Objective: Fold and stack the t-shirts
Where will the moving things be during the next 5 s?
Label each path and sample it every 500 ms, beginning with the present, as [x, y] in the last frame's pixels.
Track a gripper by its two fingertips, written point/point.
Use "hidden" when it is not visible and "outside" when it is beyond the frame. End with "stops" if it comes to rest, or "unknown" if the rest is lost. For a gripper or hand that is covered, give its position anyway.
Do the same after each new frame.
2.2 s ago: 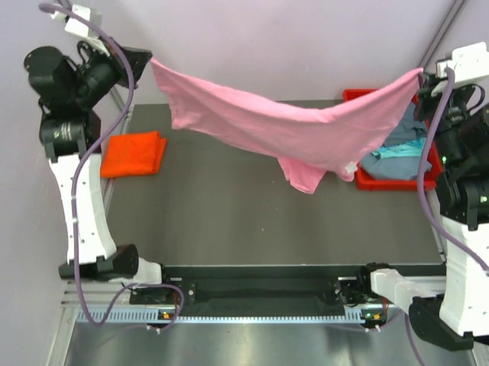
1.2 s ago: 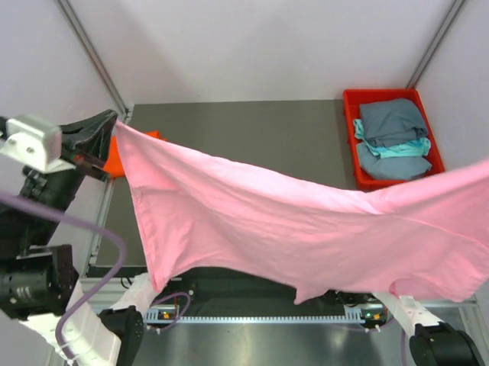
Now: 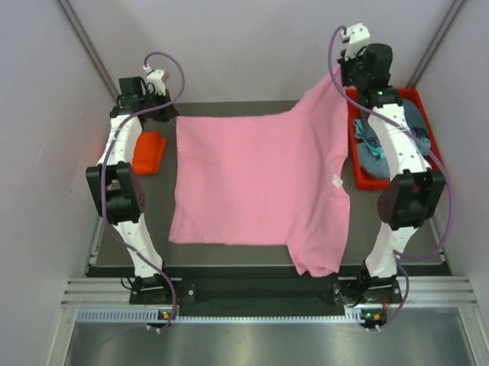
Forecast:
pink t-shirt: [270, 175] [275, 155] [275, 158] [272, 151] [271, 147] [270, 148] [272, 153] [271, 148] [272, 152] [274, 161] [274, 165]
robot's left gripper: [179, 114]/[179, 114] [180, 110]/[180, 110] [181, 109]/[181, 109] [186, 93]/[186, 93] [186, 80]/[186, 80] [182, 82]/[182, 82] [184, 99]/[184, 99] [182, 81]/[182, 81] [185, 94]/[185, 94] [188, 109]/[188, 109] [187, 121]/[187, 121]
robot's right gripper: [343, 67]/[343, 67] [338, 73]/[338, 73] [332, 84]/[332, 84] [338, 68]/[338, 68] [342, 56]/[342, 56] [341, 60]/[341, 60] [342, 79]/[342, 79] [349, 66]/[349, 66] [346, 76]/[346, 76] [343, 95]/[343, 95] [342, 107]/[342, 107]

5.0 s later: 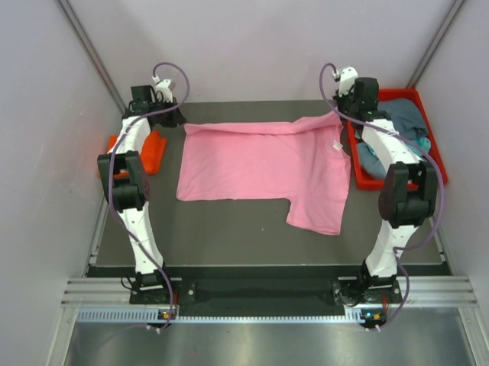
robot's left gripper: [186, 121]/[186, 121] [185, 128]/[185, 128] [188, 147]/[188, 147] [183, 147]/[185, 147] [194, 140]/[197, 140] [189, 146]/[193, 145] [189, 152]/[194, 151] stops
robot's right gripper: [342, 109]/[342, 109] [341, 124]/[341, 124] [339, 142]/[339, 142] [336, 147]/[342, 144] [323, 117]/[333, 113] [311, 124]/[321, 123] [311, 127]/[320, 127] [312, 137]/[314, 137] [314, 137]/[314, 137] [310, 141]/[311, 141] [300, 155]/[301, 155]

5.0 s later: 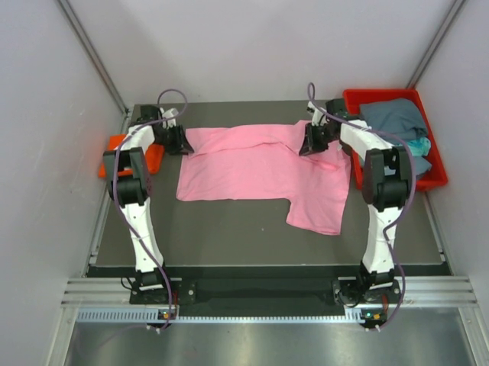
robot's left gripper: [188, 153]/[193, 151] [182, 145]/[187, 143] [186, 148]/[191, 146] [179, 148]/[185, 146] [187, 156]/[192, 153] [190, 154]/[193, 153] [188, 152]/[188, 152] [183, 149]/[183, 149] [181, 147]/[181, 147] [181, 137]/[181, 137] [182, 162]/[186, 160]
robot's right gripper: [300, 155]/[301, 155] [305, 142]/[308, 142] [314, 143]/[317, 143] [314, 146]/[319, 146] [315, 144]/[319, 144] [315, 144]/[319, 144] [314, 144]/[319, 143] [315, 143]/[319, 143] [317, 144]/[322, 143] [324, 140]/[329, 140] [323, 145]/[329, 144]

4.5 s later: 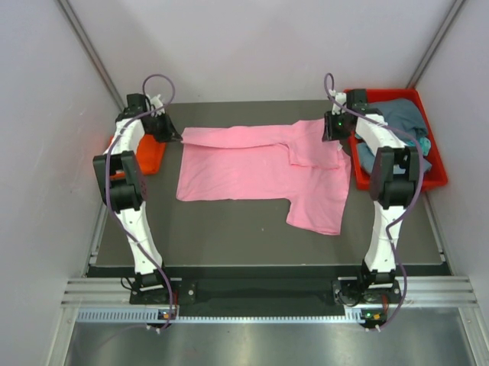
robot's left gripper: [182, 139]/[182, 139] [181, 162]/[185, 160] [176, 149]/[181, 147] [181, 165]/[185, 163] [181, 167]/[184, 165] [176, 172]/[180, 170] [177, 175]/[180, 177] [176, 178]/[179, 181] [176, 177]/[180, 179] [175, 176]/[179, 178] [175, 189]/[180, 192]
robot's right gripper: [324, 140]/[329, 140] [323, 147]/[329, 146] [325, 152]/[332, 150] [331, 161]/[338, 159] [333, 165]/[340, 163] [330, 166]/[336, 162] [323, 217]/[326, 210] [333, 236]/[335, 227] [334, 237]/[336, 229] [336, 233]/[336, 233] [335, 219]/[335, 219]

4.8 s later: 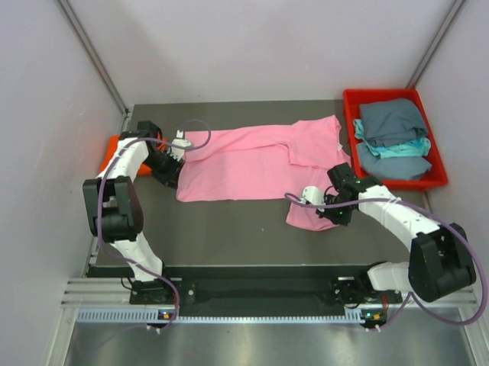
pink t-shirt: [274, 166] [274, 166] [274, 165] [274, 161] [271, 154] [268, 149] stops
robot's left gripper: [173, 186]/[177, 189] [177, 192]/[182, 194] [180, 198]/[181, 198] [175, 178]/[175, 178] [177, 157]/[177, 157] [179, 149]/[179, 149] [181, 152]/[181, 152] [179, 140]/[185, 140] [203, 150]/[207, 150] [211, 166]/[214, 165] [211, 166]/[214, 165]
robot's right gripper: [335, 222]/[335, 222] [336, 219]/[336, 219] [336, 218]/[336, 218] [341, 190]/[341, 190] [344, 154]/[344, 154] [339, 118]/[339, 118] [334, 113]/[334, 113] [332, 111]/[332, 111] [325, 122]/[338, 112] [308, 140]/[319, 130] [307, 150]/[316, 141]

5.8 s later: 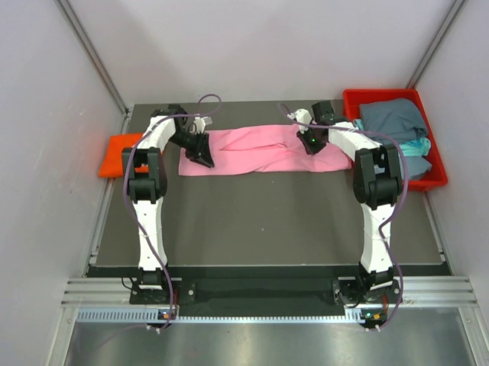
robot's right gripper: [308, 153]/[309, 152] [308, 141]/[308, 141] [293, 123]/[301, 116] [303, 132]/[311, 126] [299, 138]/[302, 136] [298, 142]/[300, 141] [296, 145]/[298, 144] [279, 131]/[282, 128] [278, 134]/[281, 132] [289, 125]/[292, 123] [285, 127]/[292, 123]

